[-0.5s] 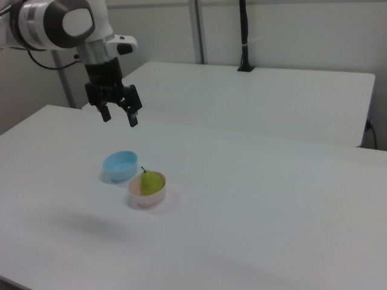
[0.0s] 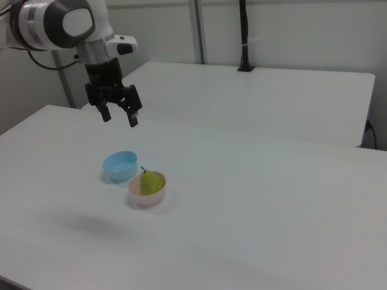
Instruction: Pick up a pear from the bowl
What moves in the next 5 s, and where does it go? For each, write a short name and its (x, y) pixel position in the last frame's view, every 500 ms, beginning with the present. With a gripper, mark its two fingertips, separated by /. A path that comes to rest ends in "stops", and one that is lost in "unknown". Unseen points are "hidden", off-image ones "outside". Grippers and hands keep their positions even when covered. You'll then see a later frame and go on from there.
green pear: (151, 184) (151, 184) (151, 184) (151, 184) (151, 184) (149, 181) (146, 177) (143, 173) (168, 182) (193, 191) (209, 198)
gripper: (134, 125)/(110, 121) (137, 128)/(110, 125) (151, 145)/(124, 143) (154, 165)/(128, 163) (156, 177)/(132, 175) (157, 184)/(136, 183) (156, 186)/(140, 185) (149, 175)/(133, 174) (160, 163)/(144, 162) (193, 180)/(176, 178) (221, 204)/(204, 202)

